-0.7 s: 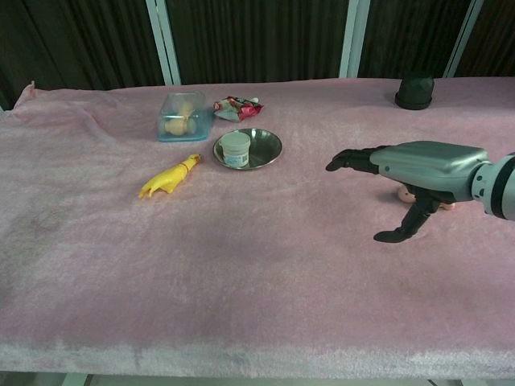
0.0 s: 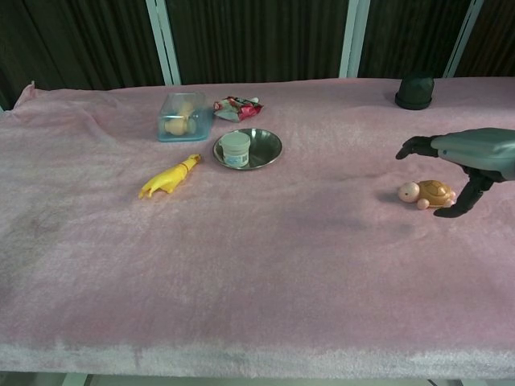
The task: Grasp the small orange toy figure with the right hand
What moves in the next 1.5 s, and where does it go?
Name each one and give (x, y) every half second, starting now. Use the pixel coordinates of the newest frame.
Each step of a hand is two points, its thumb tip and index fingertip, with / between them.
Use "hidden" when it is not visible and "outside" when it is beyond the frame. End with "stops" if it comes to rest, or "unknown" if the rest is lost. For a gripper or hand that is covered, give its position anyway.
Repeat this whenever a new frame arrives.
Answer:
right robot hand: (435, 213)/(397, 158) (438, 199)/(422, 176) (432, 198)/(426, 182) (434, 190)/(422, 175)

